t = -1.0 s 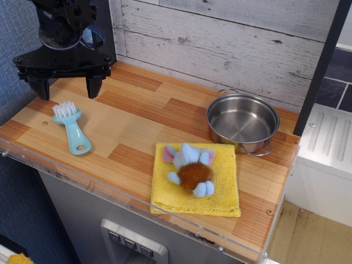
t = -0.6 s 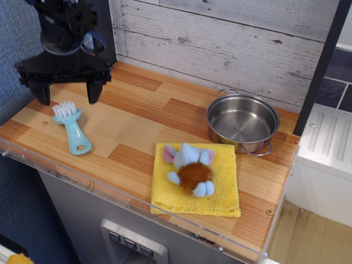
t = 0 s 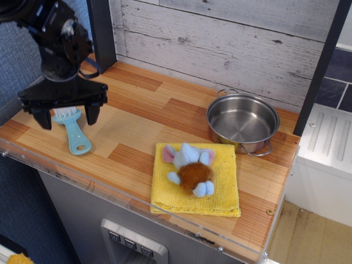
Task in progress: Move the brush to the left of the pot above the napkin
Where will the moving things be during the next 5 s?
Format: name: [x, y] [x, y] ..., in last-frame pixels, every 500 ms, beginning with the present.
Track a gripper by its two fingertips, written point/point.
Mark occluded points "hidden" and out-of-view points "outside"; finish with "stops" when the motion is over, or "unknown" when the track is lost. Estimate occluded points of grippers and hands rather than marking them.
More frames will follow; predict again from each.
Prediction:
light blue brush with white bristles: [71, 128] [73, 127] [79, 124] [90, 121] [110, 85] [160, 84] [177, 97] stops
black robot gripper: [48, 129]/[91, 124] [60, 137]/[93, 131] [70, 134]/[89, 131] [81, 132]/[101, 129] [101, 94]/[120, 91] [151, 93]/[169, 91] [168, 106]/[186, 105] [165, 105]/[190, 104] [158, 108]/[195, 106] [152, 90]/[191, 88] [142, 72]/[185, 69]

